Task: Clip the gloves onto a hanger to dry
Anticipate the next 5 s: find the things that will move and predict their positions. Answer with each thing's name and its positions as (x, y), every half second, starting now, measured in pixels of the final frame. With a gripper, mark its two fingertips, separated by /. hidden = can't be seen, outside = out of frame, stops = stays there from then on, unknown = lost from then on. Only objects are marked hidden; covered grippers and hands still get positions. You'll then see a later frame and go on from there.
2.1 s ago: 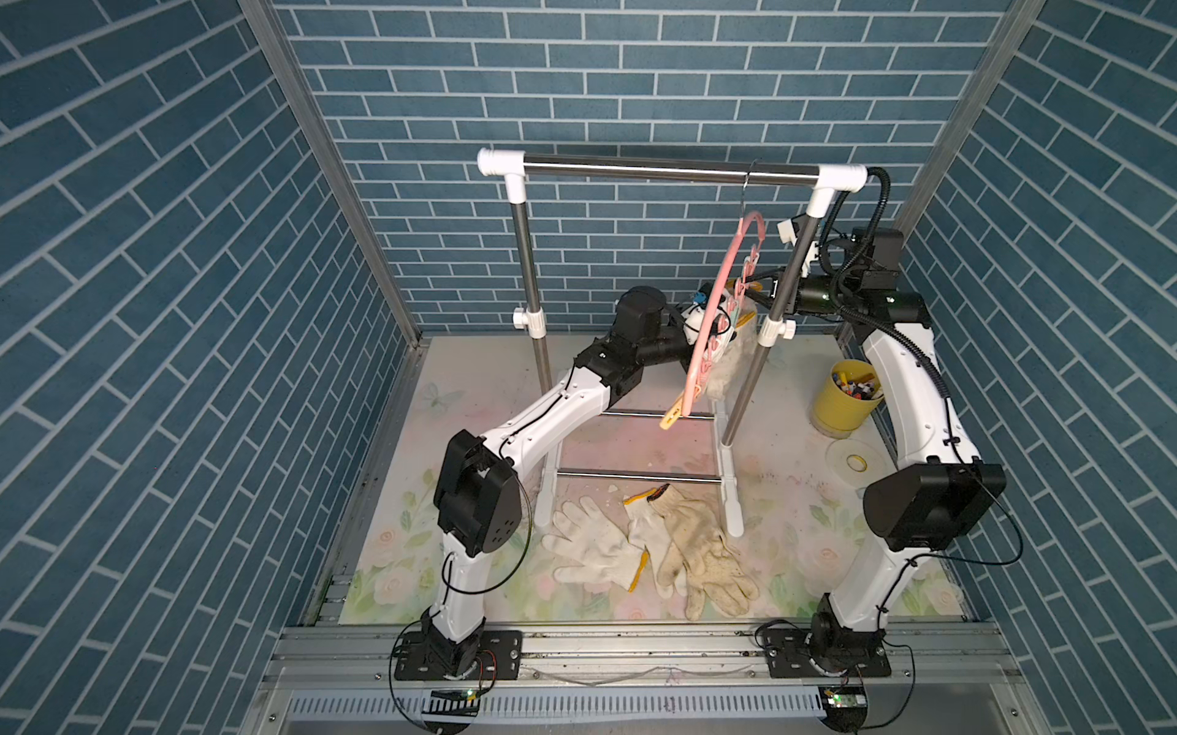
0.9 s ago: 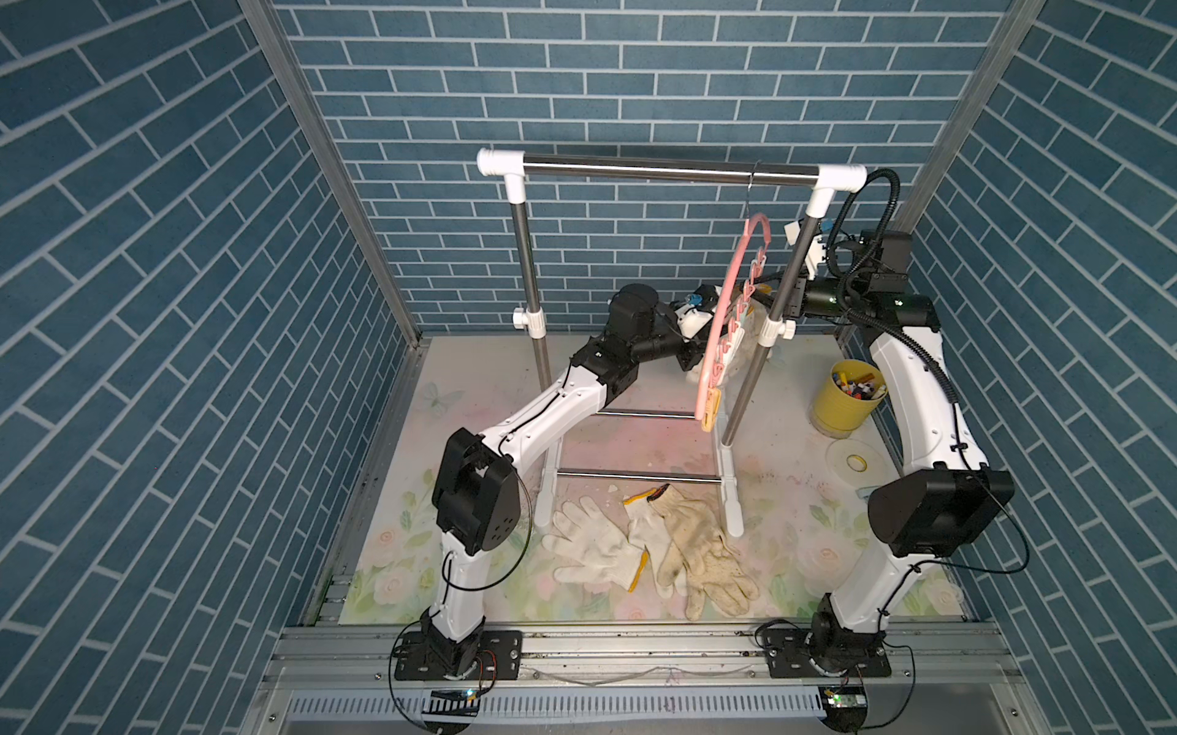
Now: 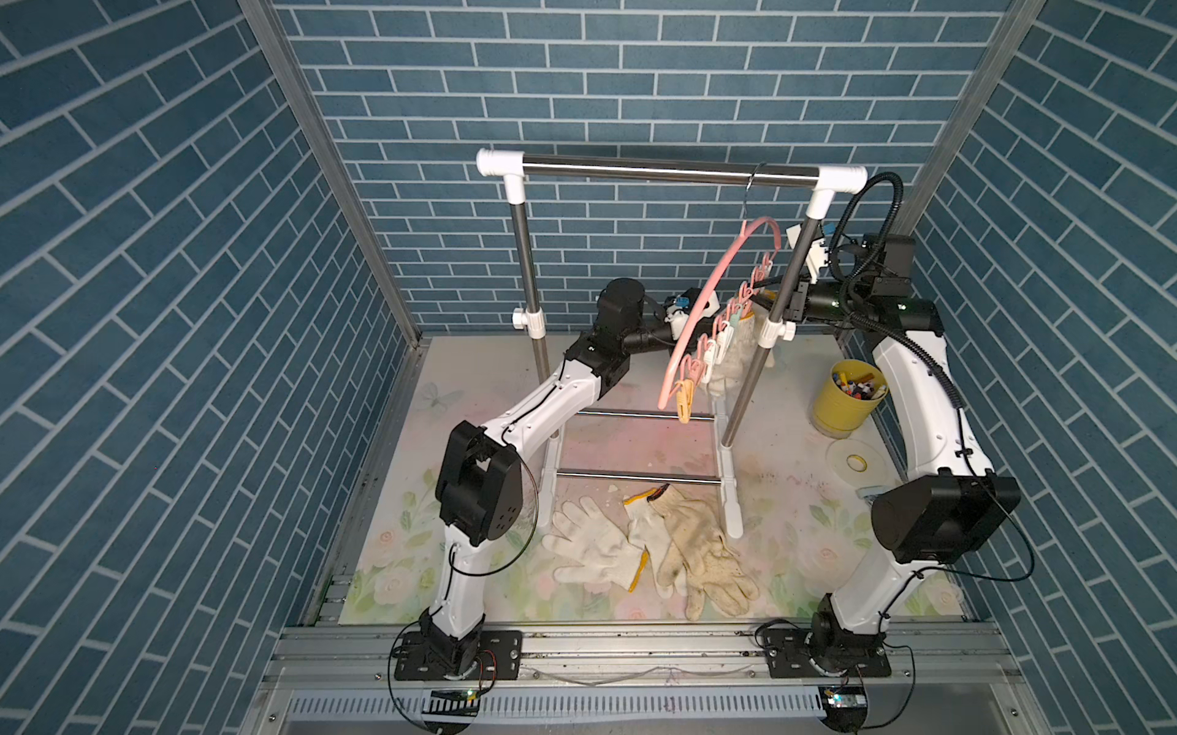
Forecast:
pink clip hanger: (717, 311) (717, 312) (736, 325) (731, 325) (720, 320) (717, 322) (720, 328) (738, 331) (763, 327) (770, 316) (773, 313)
white glove with yellow cuff: (736, 345) (741, 342) (728, 340) (731, 338) (738, 343) (733, 345) (718, 345) (691, 342) (686, 340) (670, 343) (662, 348)
left gripper: (736, 312)/(736, 318) (736, 311)/(736, 316) (736, 307)/(736, 312) (736, 307)/(736, 312) (737, 307)/(737, 312) (726, 301)/(725, 312) (708, 292)/(703, 312) (671, 266)/(664, 285) (645, 290)/(655, 307) (641, 419)/(651, 423) (642, 501)/(654, 495)
right gripper: (752, 287)/(752, 298) (752, 288)/(752, 298) (756, 288)/(756, 298) (757, 290)/(757, 300) (751, 290)/(751, 301) (763, 288)/(763, 303) (788, 284)/(786, 305) (809, 287)/(813, 305) (833, 356)/(837, 382) (838, 386)/(839, 411) (841, 404)/(840, 428)

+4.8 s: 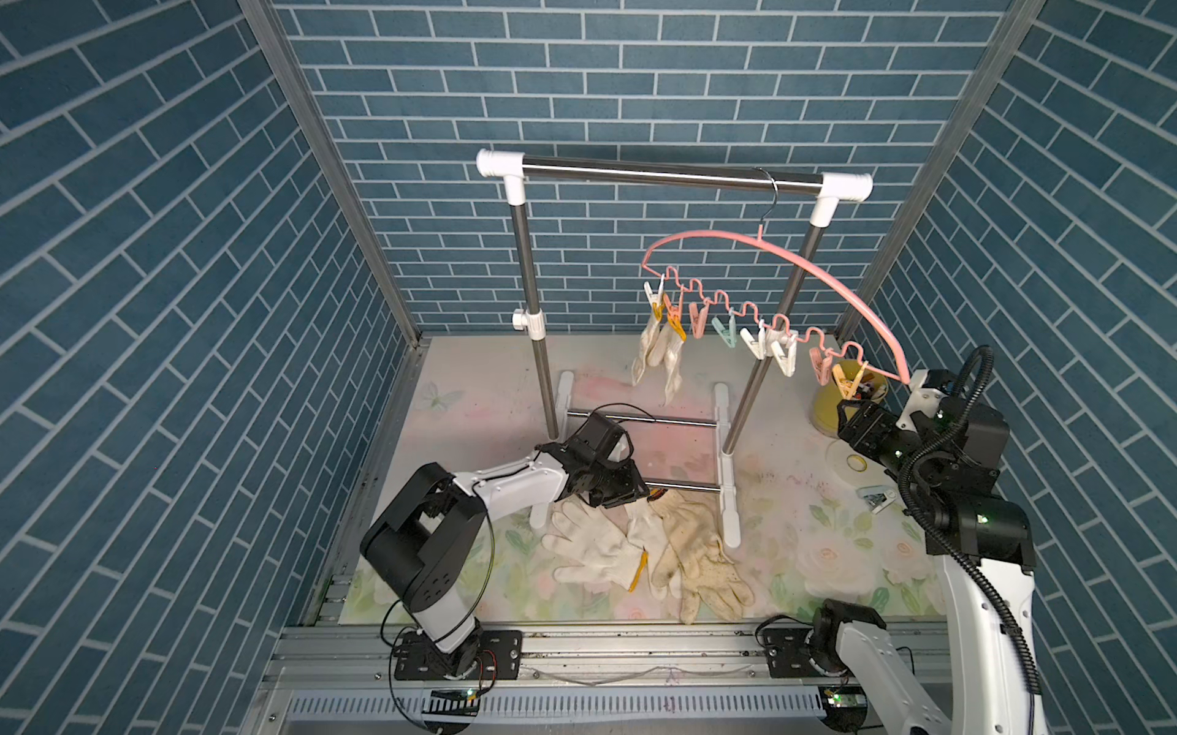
pink clip hanger: (774, 309) (771, 320) (763, 326) (753, 331) (737, 332) (721, 331) stops
white glove with yellow cuff: (660, 345) (664, 351) (676, 344) (686, 342) (698, 343) (712, 342) (730, 346) (735, 347) (735, 344) stops
beige glove with dark cuff: (691, 540) (691, 540) (691, 540) (690, 533) (673, 499) (649, 452) (647, 436) (659, 421) (663, 410) stops
left gripper: (638, 496)/(649, 492) (647, 509)/(662, 500) (653, 503)/(662, 497) (658, 491)/(664, 488) (660, 460)/(664, 461) (658, 421)/(660, 426) (661, 396)/(662, 402) (670, 379)/(670, 385) (674, 369)/(674, 375) stops
right gripper: (840, 404)/(840, 428) (842, 404)/(840, 428) (842, 402)/(840, 427) (842, 401)/(840, 426) (835, 399)/(827, 419) (822, 397)/(804, 406) (789, 378)/(773, 391) (752, 360)/(736, 372) (723, 346)/(711, 360) (706, 342)/(704, 360) (698, 341)/(701, 360)

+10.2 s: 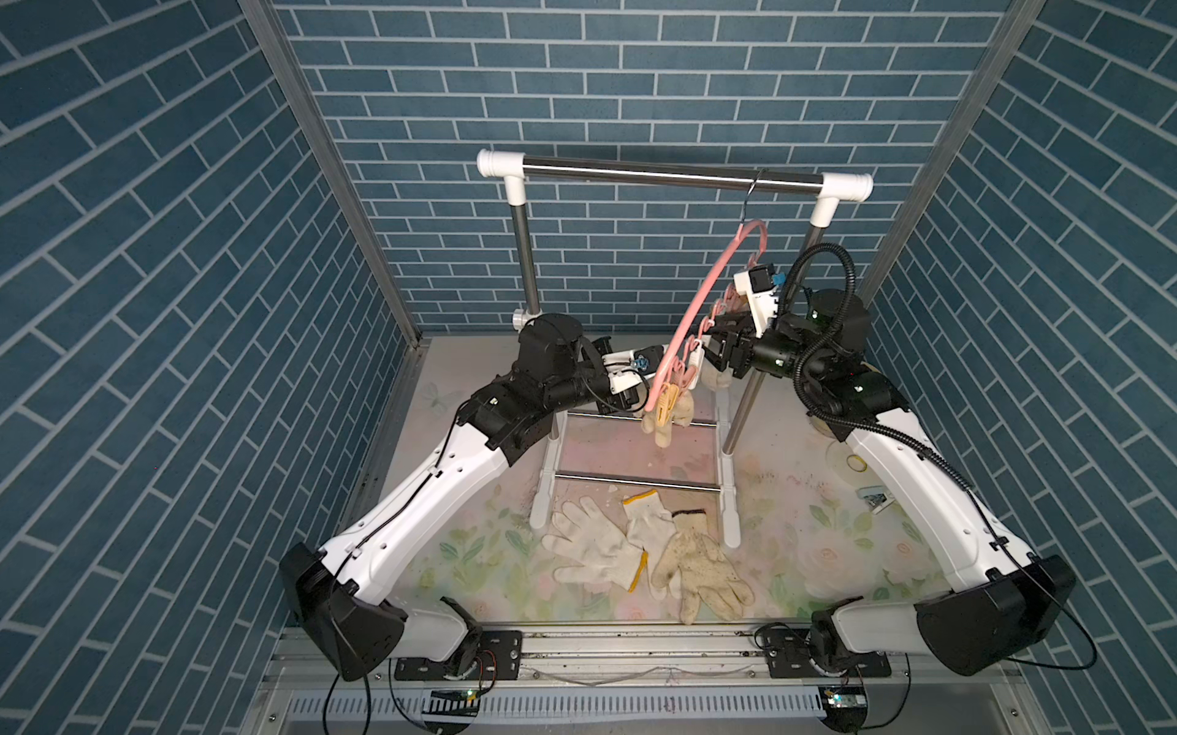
pink clip hanger: (703, 314) (704, 312) (713, 322) (721, 325) (722, 324) (723, 322) (729, 320) (732, 322) (731, 325) (722, 323) (738, 328)
white glove with yellow cuff: (734, 340) (734, 338) (719, 334) (708, 323) (717, 334) (726, 338) (718, 328) (732, 334) (755, 349) stops
beige glove with dark cuff: (668, 404) (668, 404) (684, 421) (697, 402) (696, 391) (691, 386) (688, 398) (704, 403) (722, 408) (701, 412) (722, 415)
left gripper: (680, 364)/(680, 369) (680, 364)/(680, 369) (701, 380)/(701, 386) (713, 367)/(713, 373) (712, 358)/(712, 364) (713, 355)/(713, 360) (716, 358)/(716, 364) (704, 352)/(702, 365) (672, 336)/(673, 357) (631, 346)/(645, 357) (622, 422)/(644, 424)
right gripper: (701, 331)/(701, 338) (703, 331)/(703, 338) (699, 331)/(699, 338) (697, 331)/(697, 338) (701, 332)/(701, 339) (703, 333)/(703, 340) (709, 334)/(709, 341) (724, 333)/(720, 347) (746, 332)/(735, 353) (780, 338)/(755, 358) (809, 392)/(790, 393)

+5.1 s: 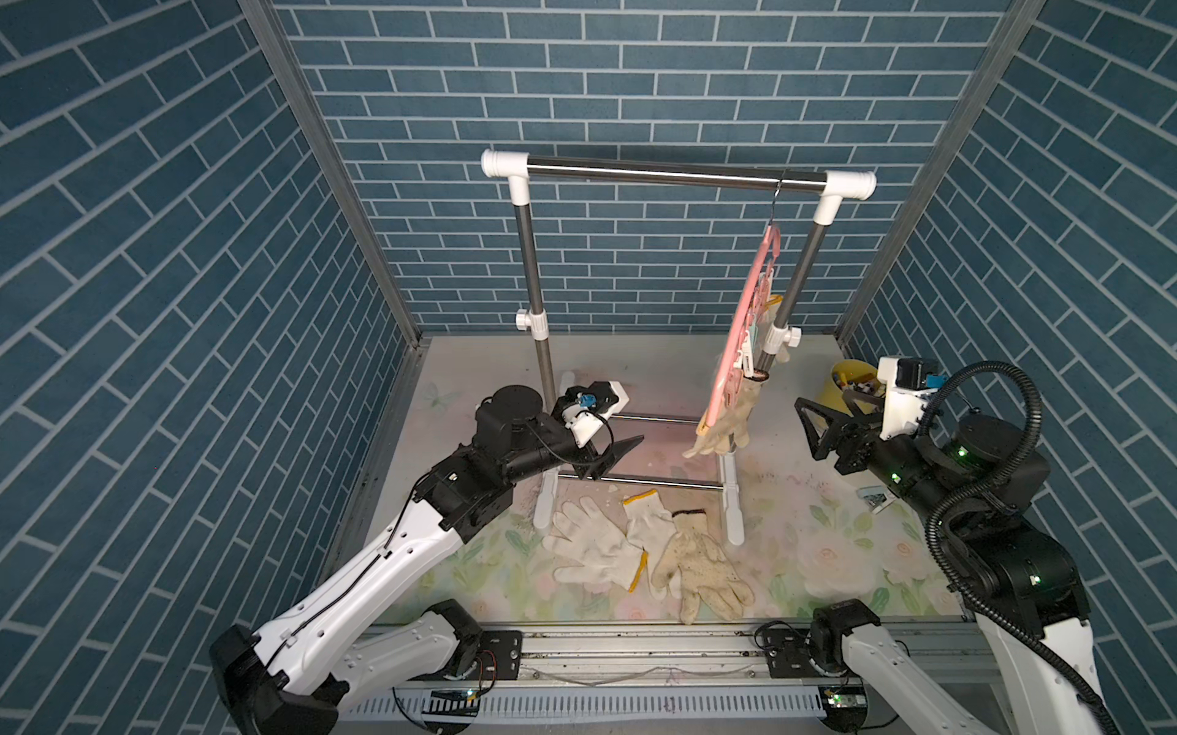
white glove with yellow cuff: (756, 342) (733, 346) (730, 343) (717, 338) (725, 338) (726, 338) (723, 339) (720, 340) stops
beige glove with dark cuff: (726, 415) (715, 412) (723, 408) (701, 395) (714, 399) stops
beige glove with dark cuff: (703, 564) (703, 564) (703, 564) (697, 557) (697, 557) (693, 550) (685, 539) (678, 528) (673, 478) (688, 485) (690, 489)
left gripper: (620, 437)/(644, 437) (645, 484)/(661, 486) (672, 518)/(687, 517) (679, 513)/(684, 511) (681, 510)/(687, 508) (680, 502)/(685, 501) (676, 490)/(680, 491) (672, 478)/(676, 482) (658, 454)/(662, 459) (679, 454)/(680, 459) (686, 454)/(688, 459)
right gripper: (815, 402)/(796, 401) (821, 429)/(805, 425) (832, 430)/(819, 426) (837, 426)/(822, 423) (833, 428)/(819, 424) (829, 432)/(815, 428) (826, 440)/(810, 434) (823, 447)/(805, 440) (763, 474)/(741, 483) (739, 463)/(726, 487) (717, 461)/(708, 470)

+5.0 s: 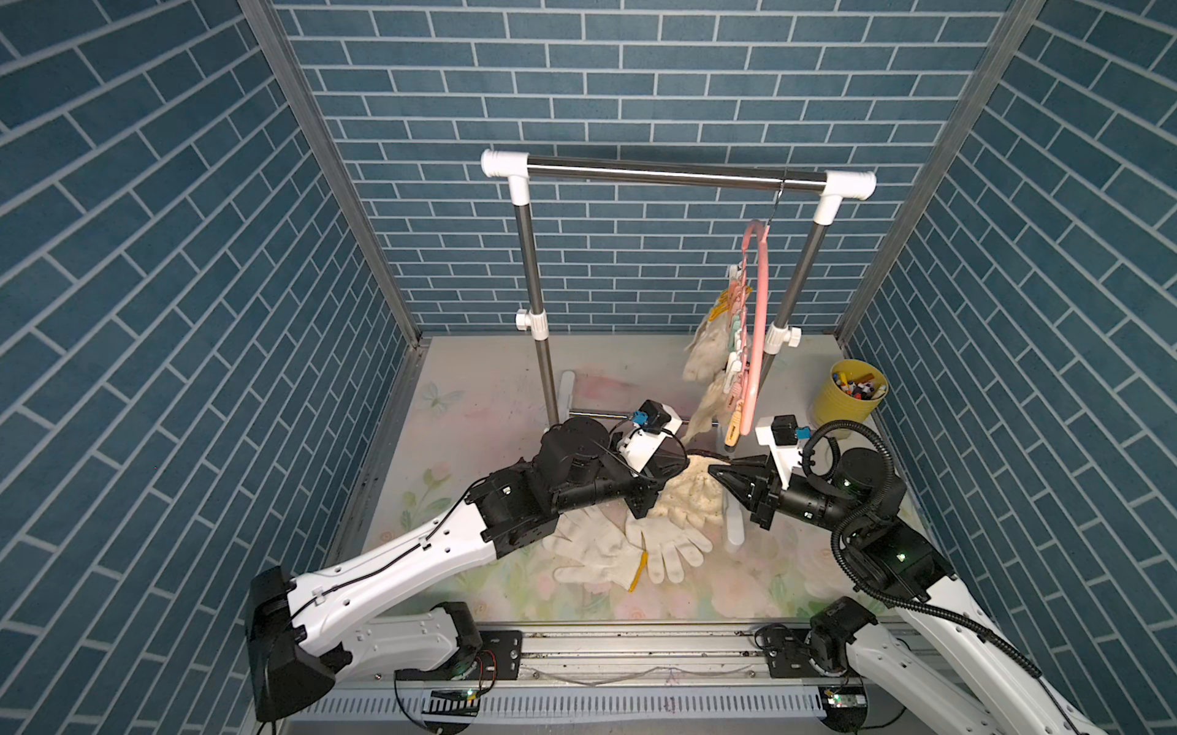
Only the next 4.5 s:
beige glove with dark cuff: (690, 489) (709, 481) (713, 486) (711, 487) (706, 480) (695, 445) (685, 409) (682, 395) (687, 394) (692, 389)
left gripper: (686, 454)/(688, 459) (694, 460)/(706, 483) (704, 455)/(712, 482) (710, 458)/(715, 474) (712, 454)/(716, 459) (705, 416)/(708, 422) (698, 379)/(700, 384) (697, 364)/(698, 369) (703, 354)/(705, 359) (709, 347)/(711, 352)
right gripper: (717, 461)/(708, 470) (723, 461)/(719, 467) (723, 461)/(719, 467) (733, 456)/(723, 469) (744, 443)/(729, 464) (752, 409)/(743, 430) (760, 376)/(758, 396) (754, 359)/(754, 377) (743, 360)/(743, 373) (734, 360)/(734, 370)

